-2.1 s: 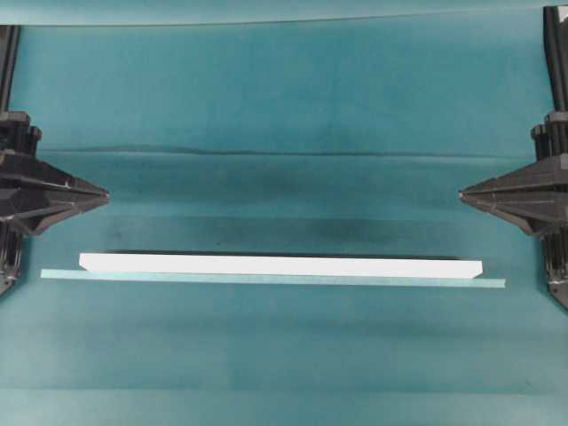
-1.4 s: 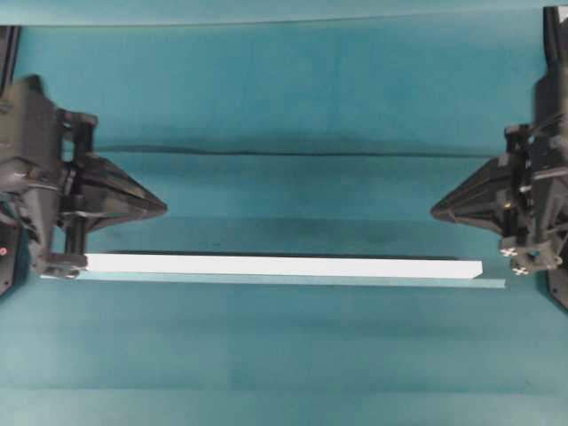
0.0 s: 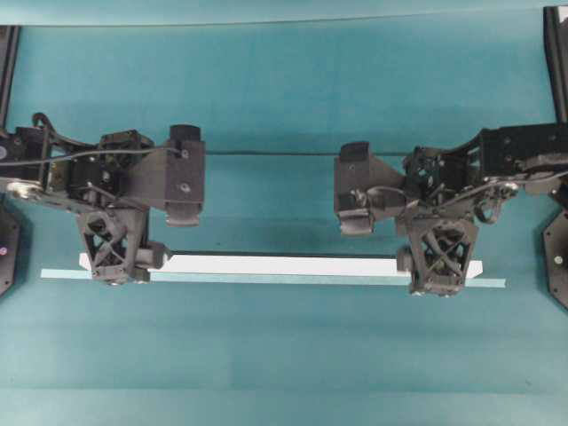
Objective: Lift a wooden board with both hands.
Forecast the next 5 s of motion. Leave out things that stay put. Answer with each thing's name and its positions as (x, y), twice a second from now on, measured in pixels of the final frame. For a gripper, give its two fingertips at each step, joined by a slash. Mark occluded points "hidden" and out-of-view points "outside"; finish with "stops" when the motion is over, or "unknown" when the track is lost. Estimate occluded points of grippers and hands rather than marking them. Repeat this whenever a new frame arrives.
long white wooden board: (280, 265) (280, 265) (280, 265) (280, 265) (280, 265) (280, 264) (280, 262) (280, 260) (280, 254) (284, 238) (286, 226)
left gripper: (142, 204)/(140, 257) (150, 216)/(149, 268) (157, 226)/(155, 276) (160, 231)/(158, 280) (163, 236)/(161, 284) (162, 243)/(161, 278) (160, 253)/(160, 269) (157, 250)/(157, 267) (150, 244)/(150, 262) (140, 230)/(140, 249) (131, 215)/(131, 237)
right gripper: (417, 210)/(420, 262) (407, 220)/(409, 271) (399, 228)/(401, 278) (394, 232)/(396, 281) (389, 236)/(391, 284) (388, 243)/(389, 279) (389, 253)/(389, 270) (390, 251)/(390, 268) (393, 245)/(393, 263) (409, 228)/(409, 248) (419, 216)/(419, 238)

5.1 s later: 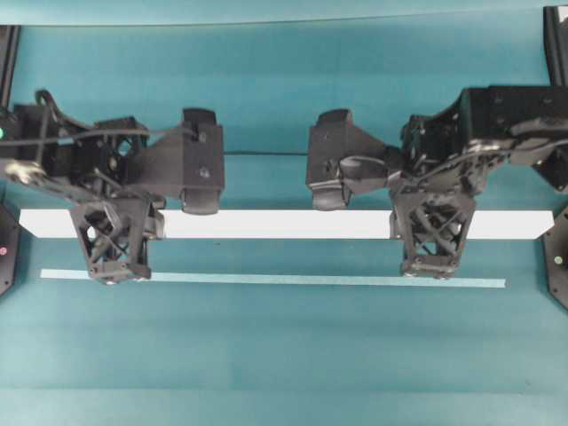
long white wooden board: (286, 224) (286, 204) (287, 187) (288, 172) (288, 172) (287, 177) (284, 192) (282, 212) (279, 233) (278, 248) (279, 255)
left gripper: (130, 213)/(130, 235) (116, 191)/(116, 217) (104, 173)/(104, 202) (94, 157)/(94, 189) (97, 157)/(97, 189) (107, 162)/(107, 193) (126, 178)/(126, 206) (141, 201)/(141, 225) (156, 224)/(156, 245) (168, 240)/(168, 258) (174, 246)/(174, 263)
right gripper: (421, 214)/(421, 236) (437, 190)/(437, 216) (450, 171)/(450, 200) (461, 155)/(461, 187) (461, 155)/(461, 187) (458, 161)/(458, 192) (444, 178)/(444, 207) (422, 200)/(422, 225) (400, 222)/(400, 243) (385, 239)/(385, 257) (381, 248)/(381, 265)

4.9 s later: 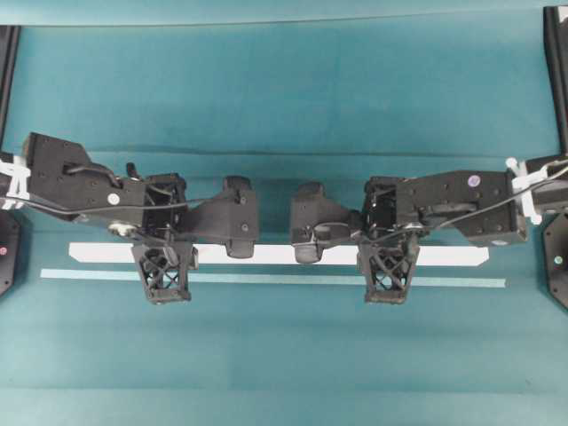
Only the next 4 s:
left gripper: (174, 245)/(174, 262) (176, 250)/(176, 267) (176, 253)/(176, 270) (175, 254)/(175, 270) (174, 254)/(174, 271) (171, 255)/(171, 271) (170, 240)/(168, 287) (165, 236)/(162, 288) (189, 212)/(181, 269)
right gripper: (382, 247)/(382, 264) (381, 252)/(381, 269) (381, 255)/(381, 272) (381, 256)/(381, 273) (381, 257)/(381, 274) (381, 257)/(381, 274) (383, 243)/(381, 290) (385, 226)/(381, 276) (371, 192)/(367, 237)

